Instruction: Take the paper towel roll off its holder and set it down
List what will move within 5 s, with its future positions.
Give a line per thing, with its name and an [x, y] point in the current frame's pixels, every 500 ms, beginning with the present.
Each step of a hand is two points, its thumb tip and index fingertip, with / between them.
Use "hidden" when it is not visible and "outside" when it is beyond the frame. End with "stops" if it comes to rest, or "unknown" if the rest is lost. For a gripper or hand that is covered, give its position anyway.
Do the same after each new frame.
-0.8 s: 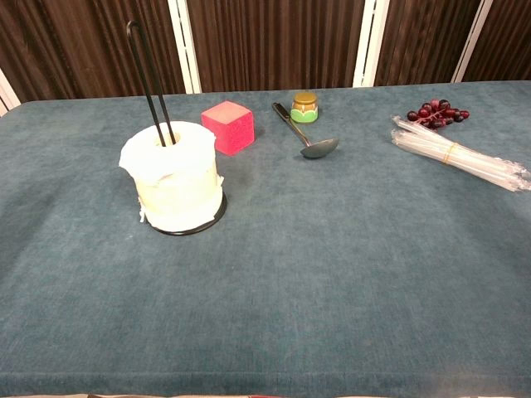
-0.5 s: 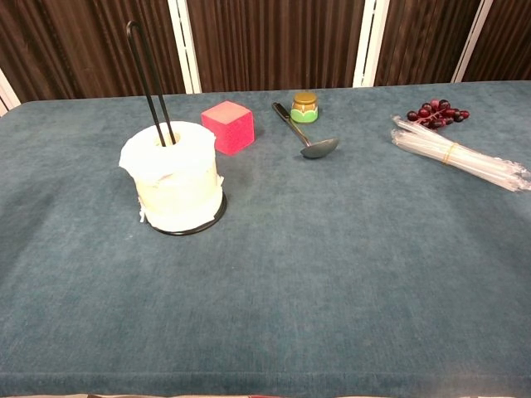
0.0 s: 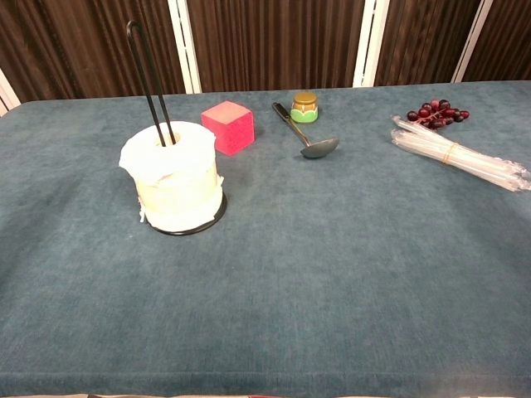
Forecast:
white paper towel roll: [173, 176] [173, 176] [177, 176] [183, 175] [190, 176] [165, 159] [104, 41] [30, 13] [0, 71] [8, 163] [12, 202]
black wire paper towel holder: [168, 148] [168, 148] [168, 148] [174, 147] [183, 146] [168, 148] [148, 139] stops
left robot hand: outside [63, 197]/[69, 136] [139, 192]/[143, 133] [171, 183]/[164, 125] [181, 184]/[168, 133] [154, 163]/[143, 114] [80, 31]/[58, 0] outside outside outside outside

